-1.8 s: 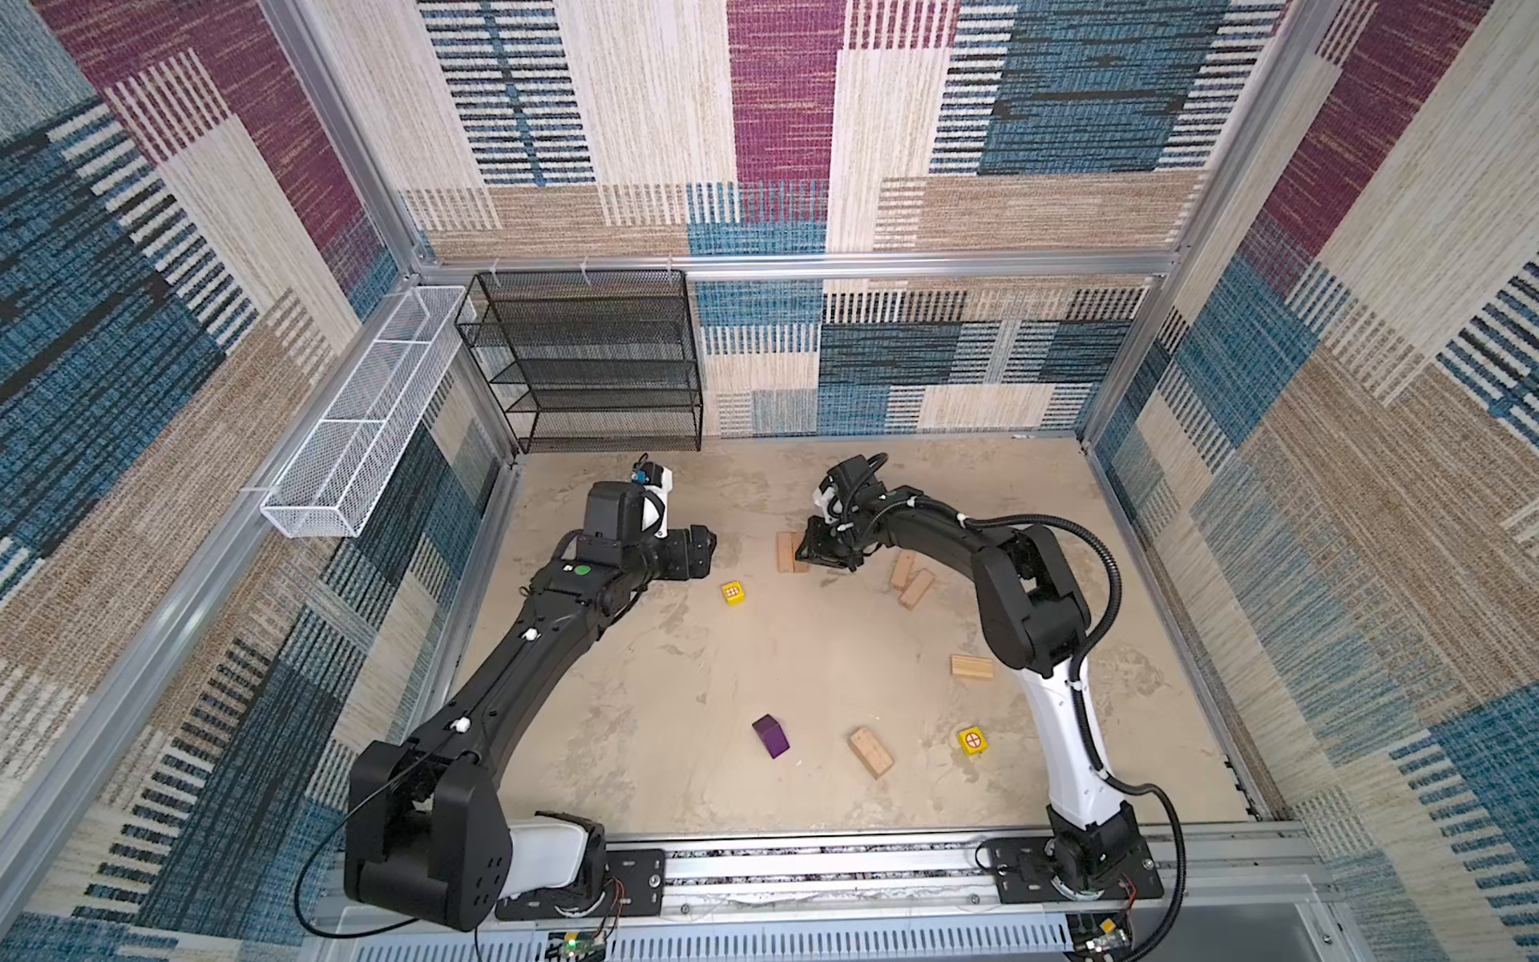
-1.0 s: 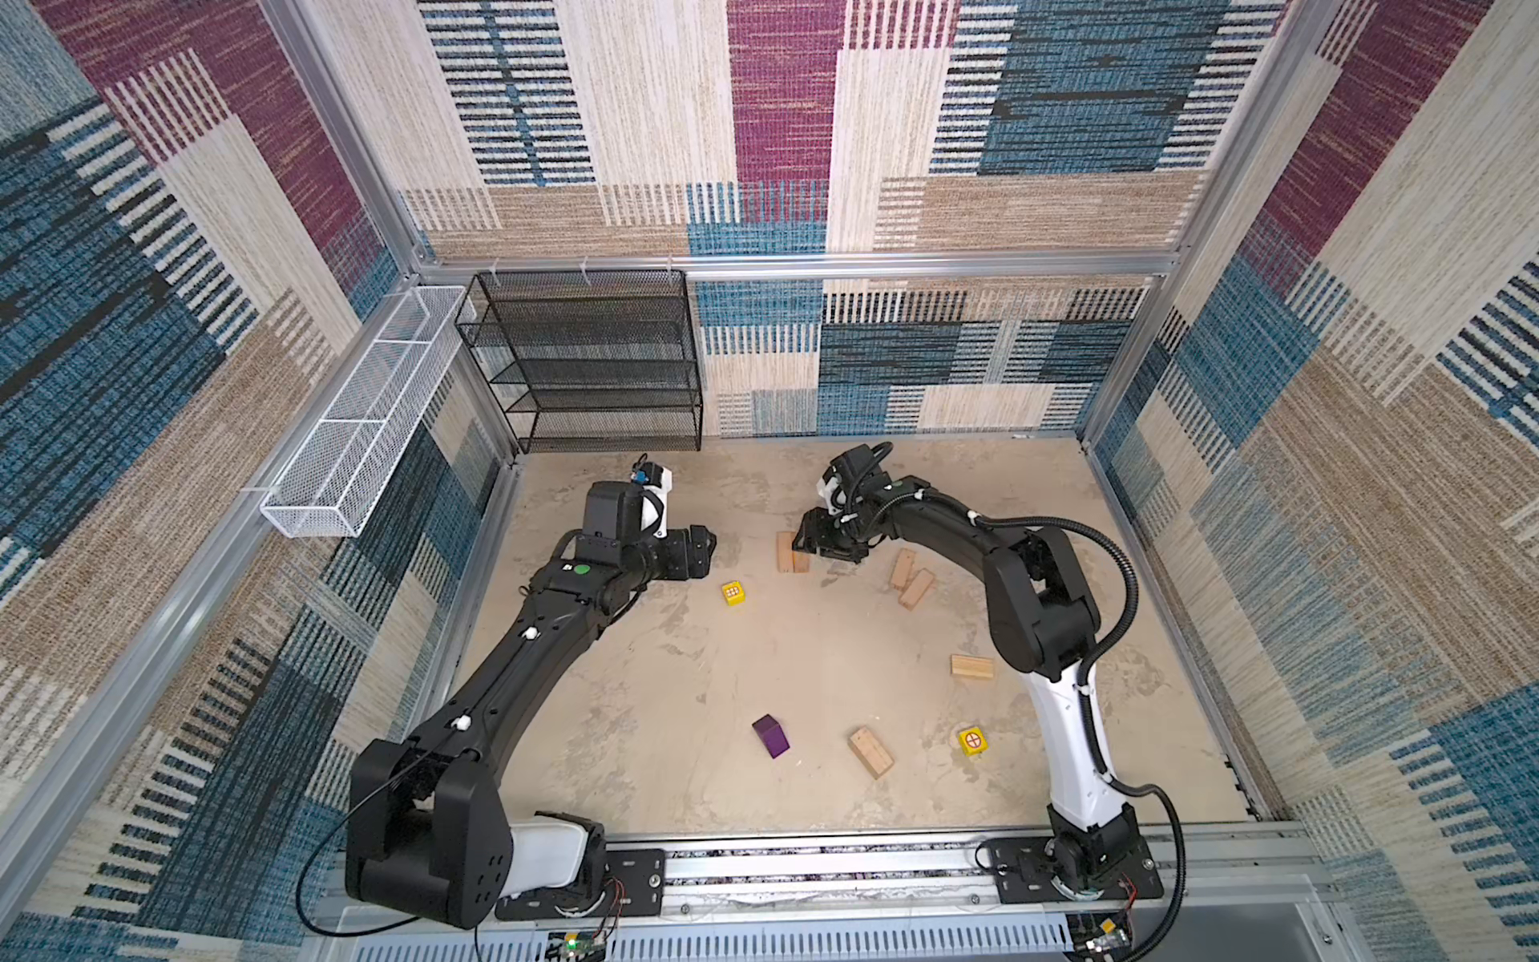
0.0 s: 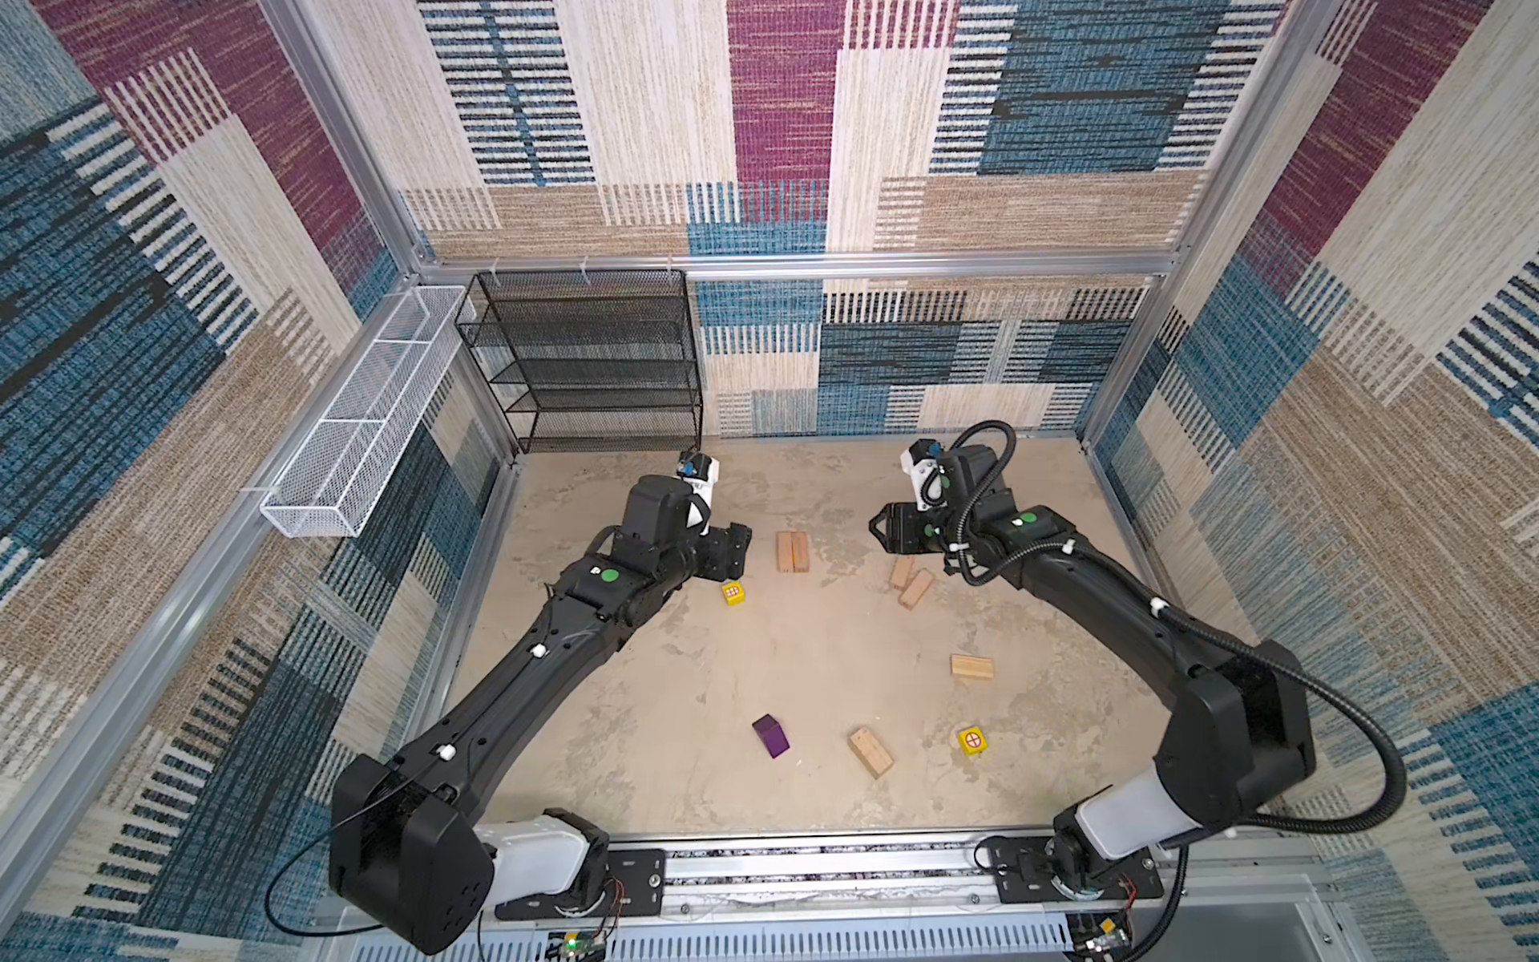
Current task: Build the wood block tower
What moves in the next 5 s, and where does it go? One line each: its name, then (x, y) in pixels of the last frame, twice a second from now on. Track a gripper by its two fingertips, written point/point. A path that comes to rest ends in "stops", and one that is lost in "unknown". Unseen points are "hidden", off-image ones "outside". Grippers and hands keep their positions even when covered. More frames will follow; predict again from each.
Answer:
plain wooden block: (902, 570) (902, 570) (902, 570) (902, 570) hidden hidden hidden hidden hidden (820, 515) (799, 524)
robot's left gripper: (700, 525)/(750, 534) (766, 514)/(814, 529) (852, 515)/(893, 534) (882, 532)/(918, 550) (887, 554)/(920, 571) (888, 560)/(916, 575) (890, 564)/(908, 576) (888, 571)/(900, 579) (860, 540)/(870, 551) (812, 522)/(819, 535) (790, 525)/(794, 537)
robot's right gripper: (869, 527)/(899, 526) (914, 509)/(972, 513) (938, 546)/(983, 552) (949, 588)/(984, 595) (946, 604)/(981, 611) (944, 611)/(980, 619) (942, 610)/(978, 618) (940, 604)/(976, 613) (935, 591)/(968, 601) (919, 572)/(952, 582) (903, 563)/(935, 570)

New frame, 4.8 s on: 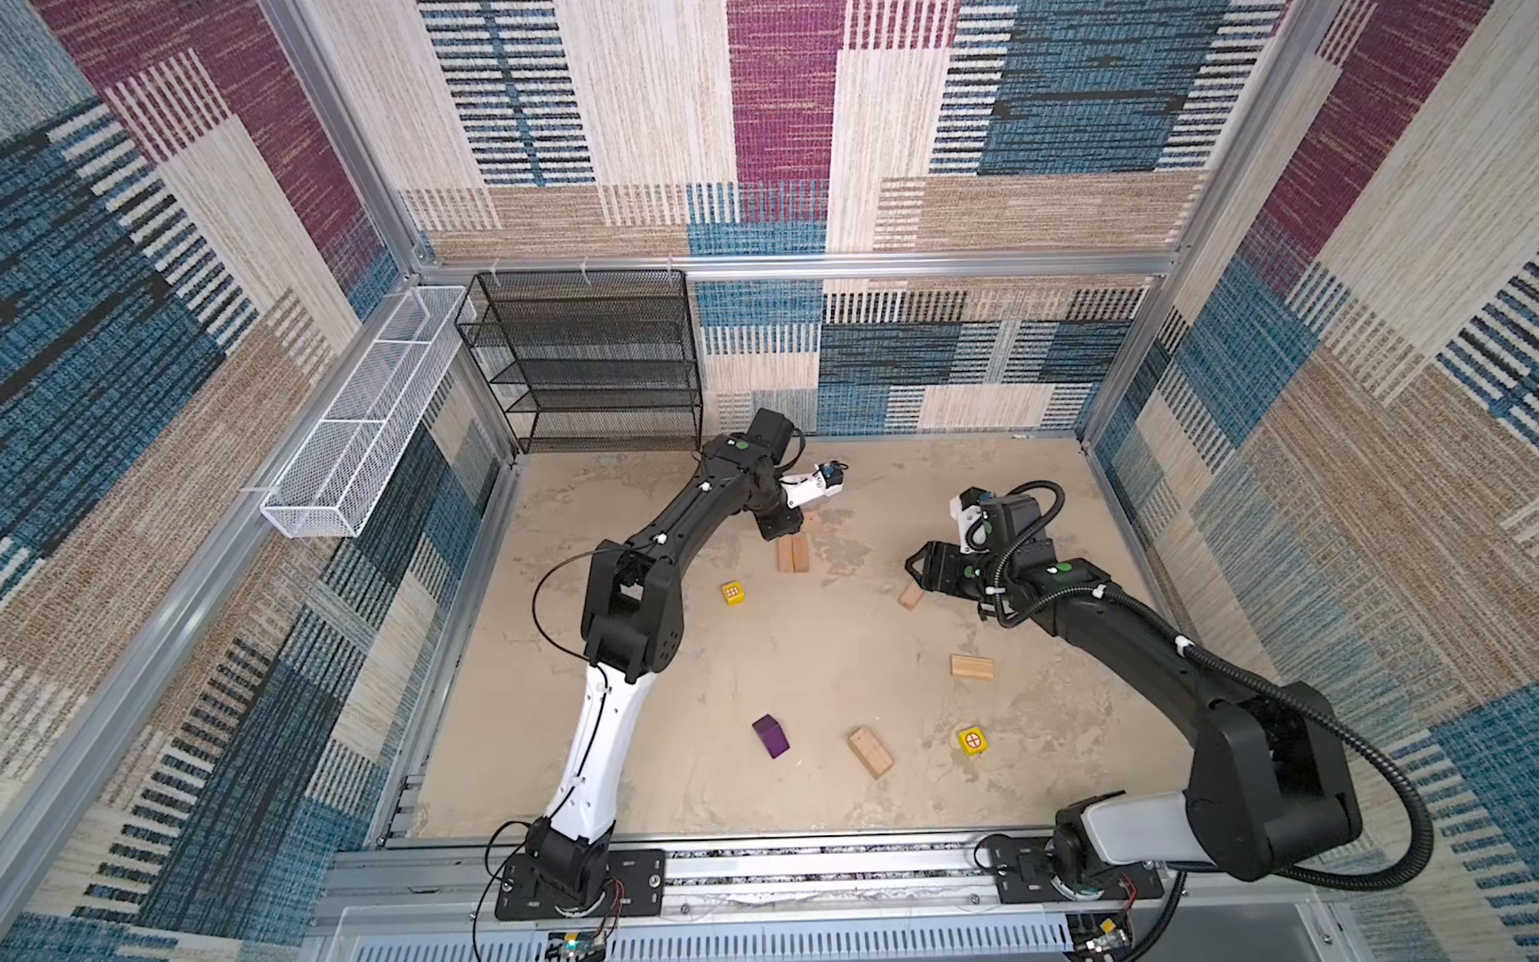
robot's left gripper: (793, 518)/(799, 531) (787, 524)/(790, 537) (790, 532)/(792, 544) (789, 533)/(791, 545) (789, 533)/(791, 545) (788, 530)/(791, 548) (789, 494)/(793, 515) (712, 452)/(746, 470) (672, 549)/(729, 568) (658, 577)/(718, 596) (655, 572)/(716, 592)
robot's right gripper: (906, 565)/(939, 573) (901, 563)/(932, 570) (900, 563)/(931, 569) (901, 559)/(932, 565) (902, 558)/(933, 564) (902, 557)/(933, 564) (878, 543)/(915, 544) (818, 497)/(874, 492) (784, 511)/(840, 501) (769, 530)/(821, 518) (765, 544)/(814, 532)

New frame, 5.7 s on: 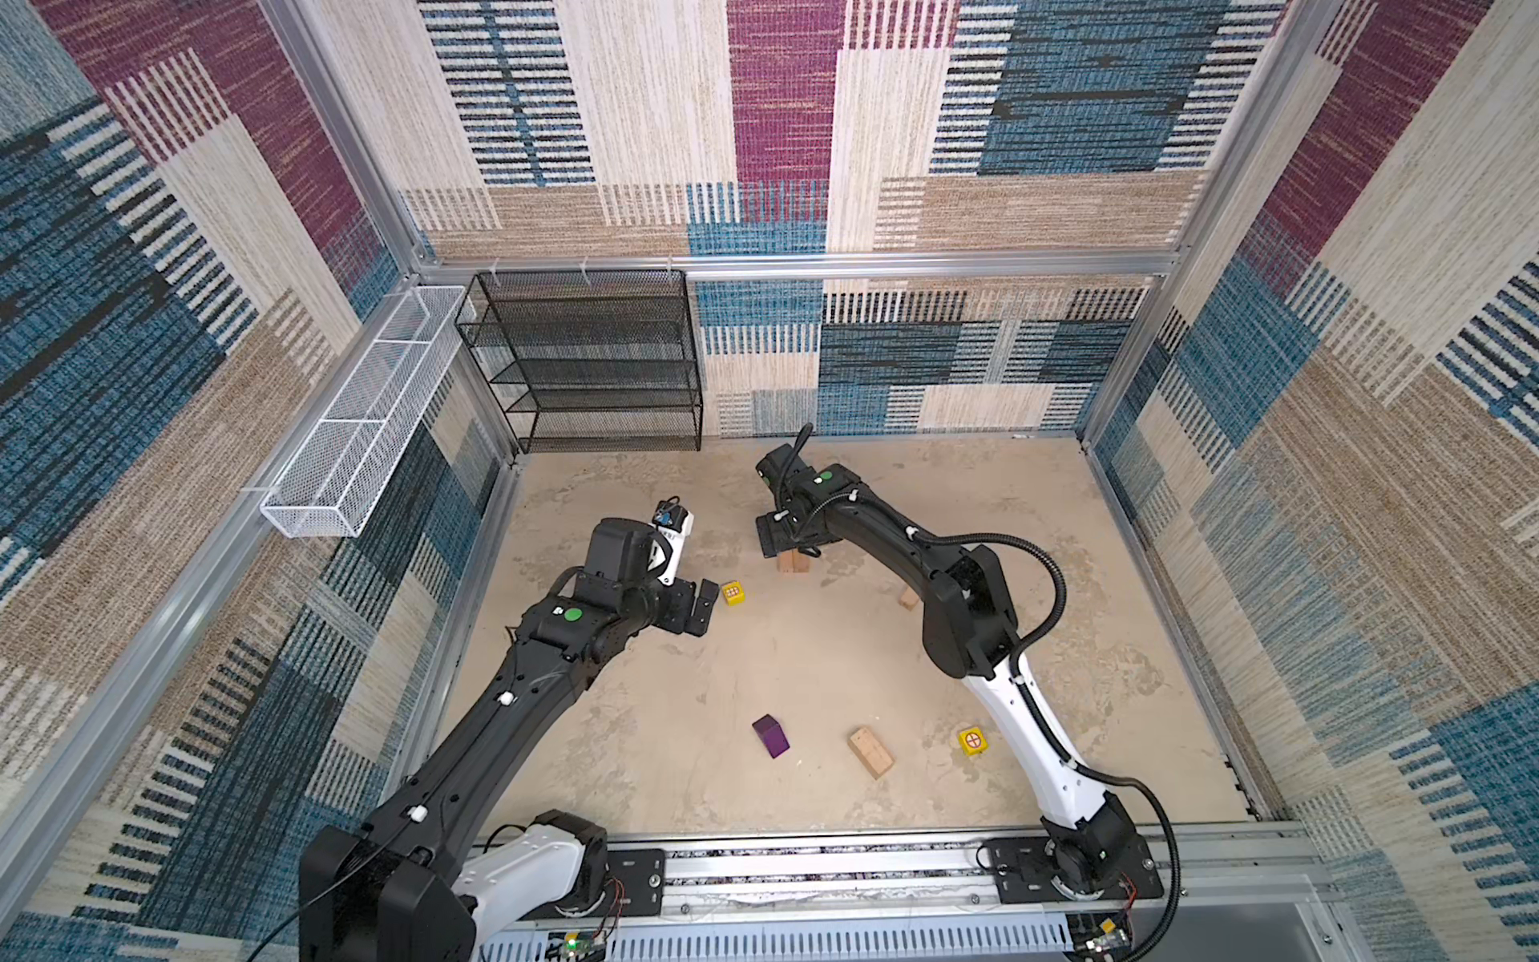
robot's left gripper: (656, 572)/(717, 593) (657, 570)/(718, 593) (655, 569)/(716, 593) (655, 568)/(717, 593) (658, 569)/(719, 596) (658, 569)/(719, 596) (658, 569)/(719, 596) (656, 569)/(718, 596) (674, 565)/(733, 595) (764, 570)/(802, 627) (831, 586)/(842, 656)
robot's right gripper: (770, 544)/(817, 534) (774, 544)/(814, 536) (776, 539)/(817, 534) (770, 540)/(811, 537) (773, 542)/(814, 540) (771, 545)/(818, 542) (767, 542)/(821, 538) (771, 521)/(827, 518) (803, 546)/(858, 525) (827, 601)/(862, 555) (894, 597)/(931, 560)

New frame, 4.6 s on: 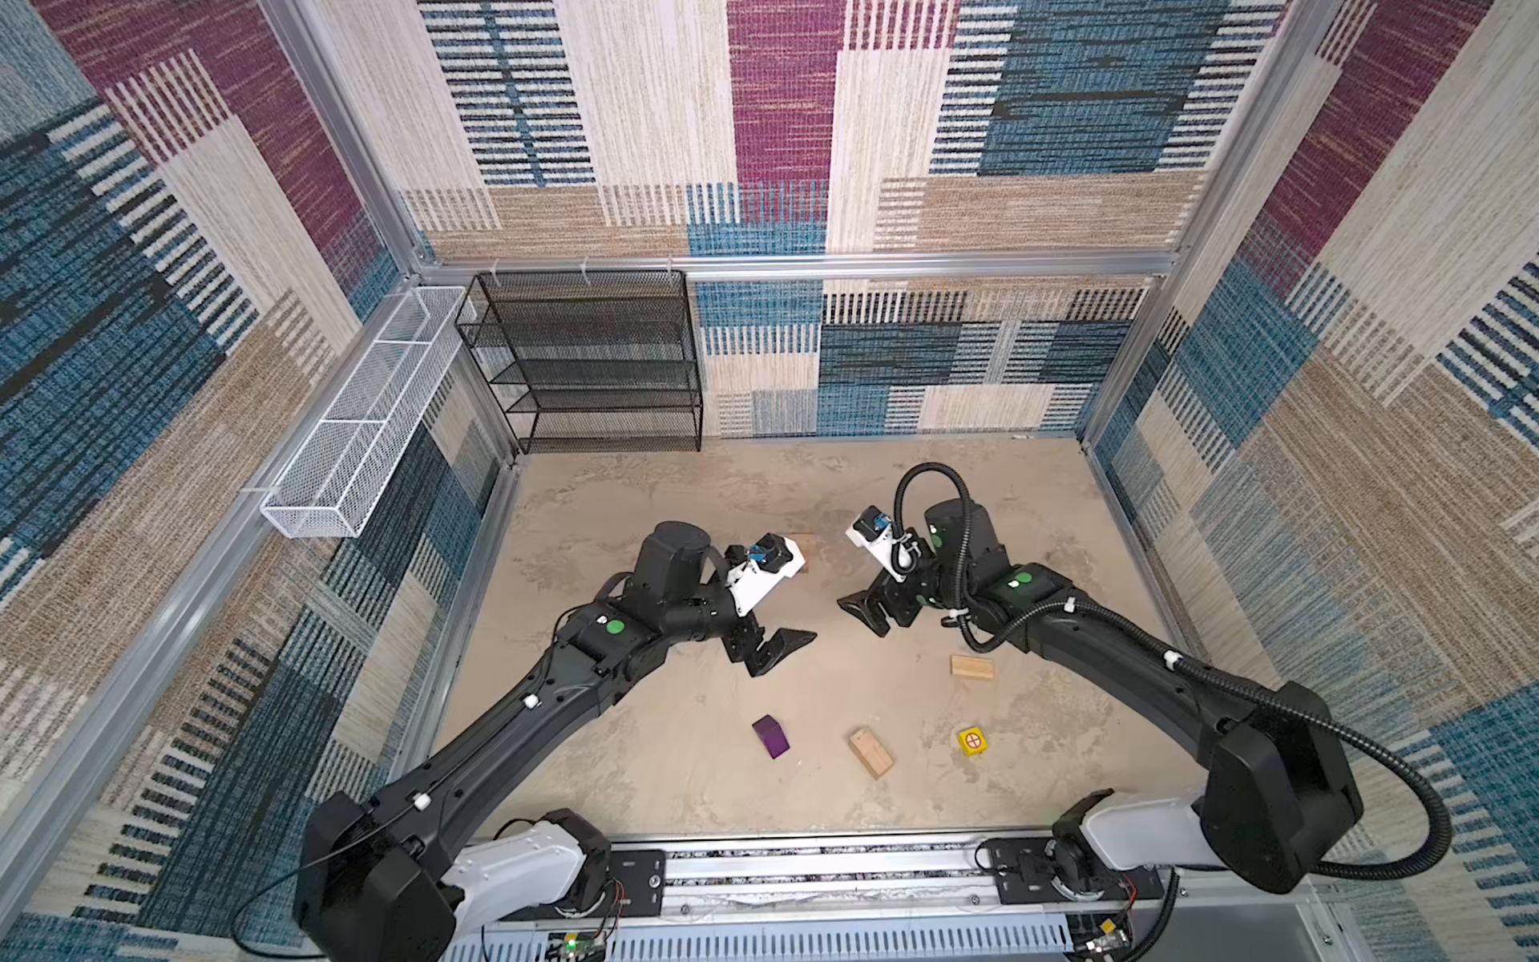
robot's left gripper: (782, 574)/(813, 636) (836, 591)/(846, 662) (829, 579)/(846, 650) (823, 579)/(842, 650) (822, 580)/(840, 651) (823, 584)/(840, 657) (825, 587)/(840, 660) (805, 563)/(830, 632) stops
robot's right gripper: (840, 603)/(873, 556) (902, 589)/(941, 555) (903, 564)/(946, 544) (893, 573)/(935, 562) (891, 584)/(931, 576) (893, 595)/(929, 589) (889, 598)/(927, 591) stops

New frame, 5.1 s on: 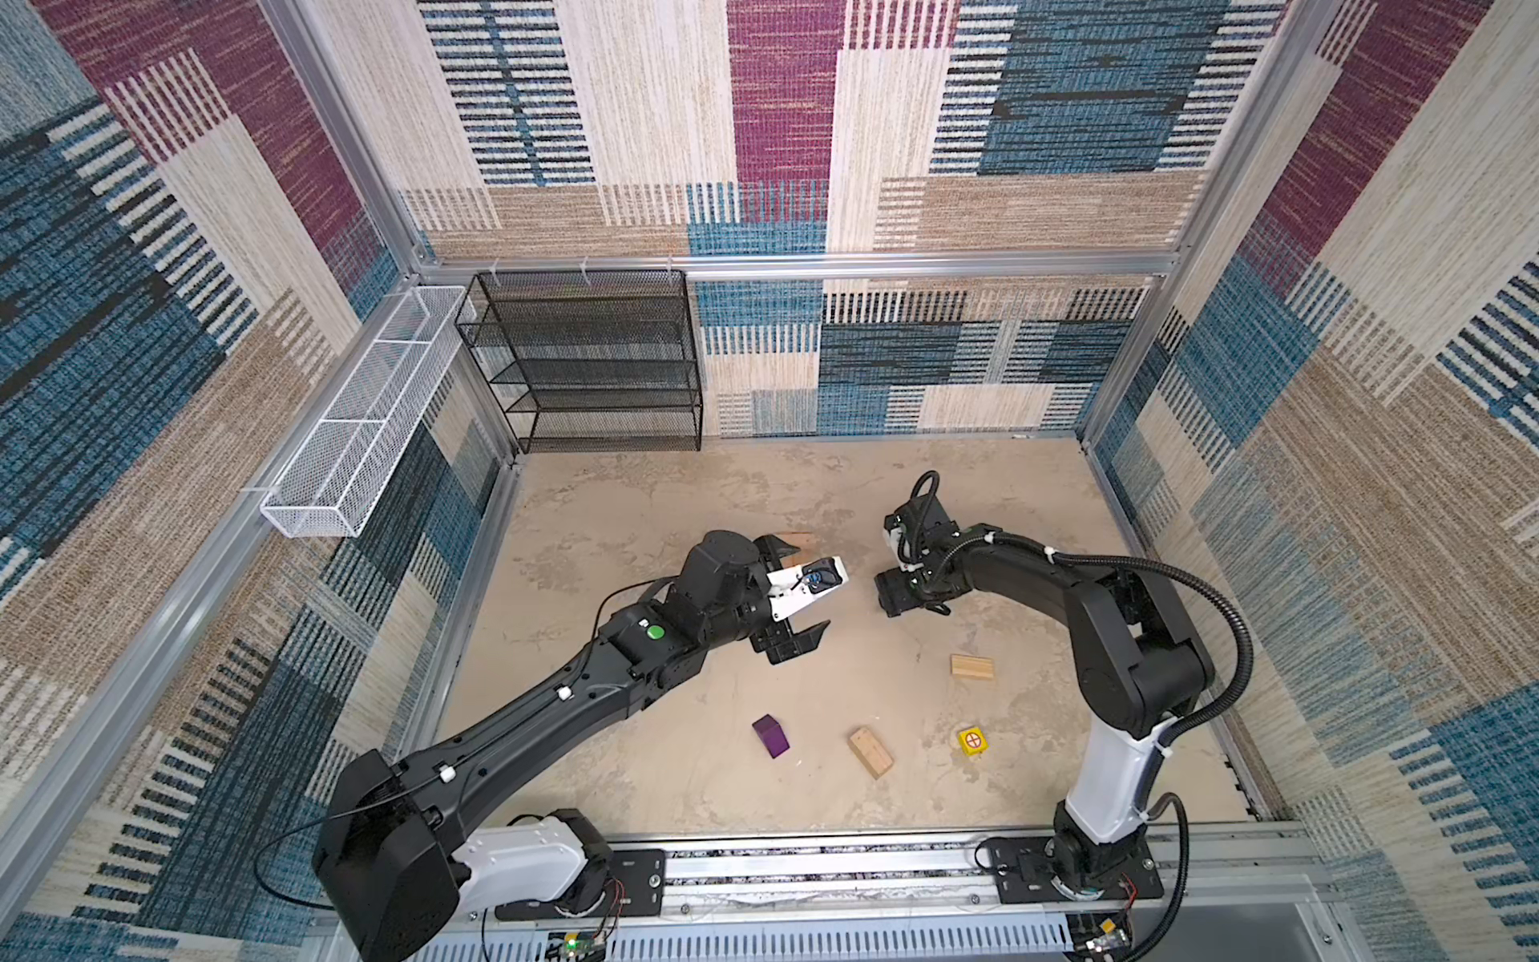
robot's left gripper: (798, 553)/(826, 621) (797, 552)/(826, 621) (797, 552)/(826, 621) (797, 552)/(826, 620) (785, 542)/(819, 608) (644, 544)/(710, 566) (646, 585)/(709, 600) stops
robot's right gripper: (882, 604)/(922, 592) (883, 603)/(922, 592) (885, 606)/(924, 595) (885, 606)/(926, 595) (880, 593)/(920, 584) (822, 581)/(865, 578) (788, 572)/(830, 571) (780, 561)/(822, 560) stops

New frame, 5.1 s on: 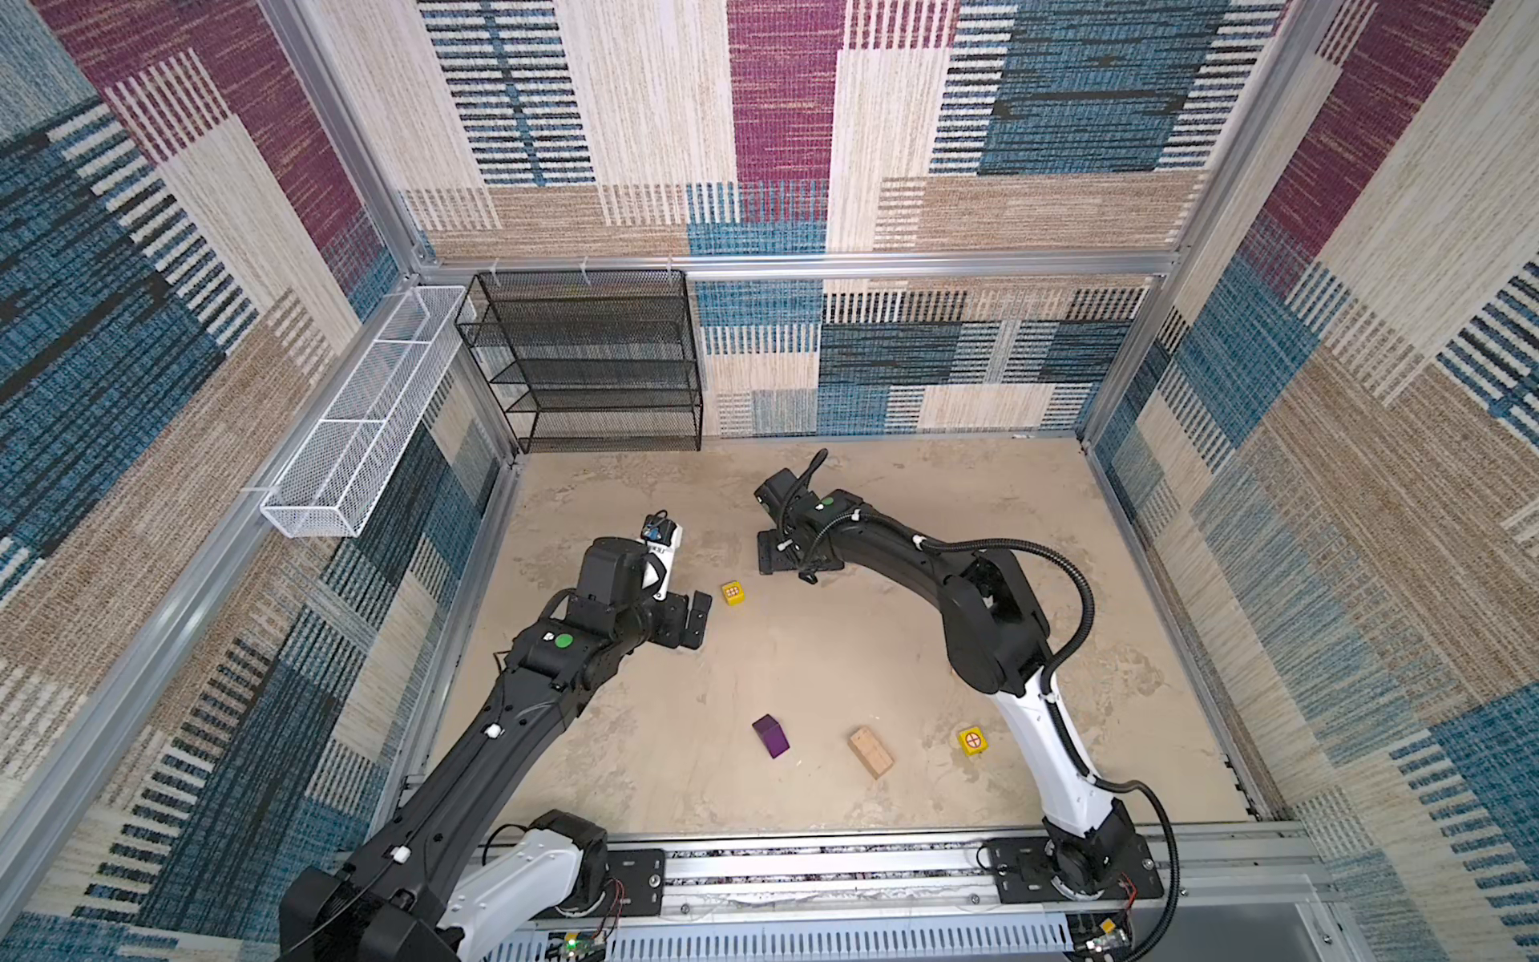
robot's left gripper: (646, 584)/(708, 601) (642, 584)/(705, 600) (695, 550)/(727, 552) (750, 567)/(752, 567) (764, 568)/(765, 568) (770, 564)/(771, 563) (772, 558)/(773, 557) (752, 533)/(753, 532) (712, 512)/(714, 511) stops
robot's right gripper: (769, 560)/(818, 557) (777, 548)/(825, 544) (811, 550)/(837, 540) (835, 548)/(858, 545) (839, 544)/(863, 541) (840, 544)/(864, 542) (842, 546)/(866, 542) (830, 554)/(840, 551) (807, 565)/(808, 565) (793, 559)/(794, 559) (787, 564)/(788, 564)

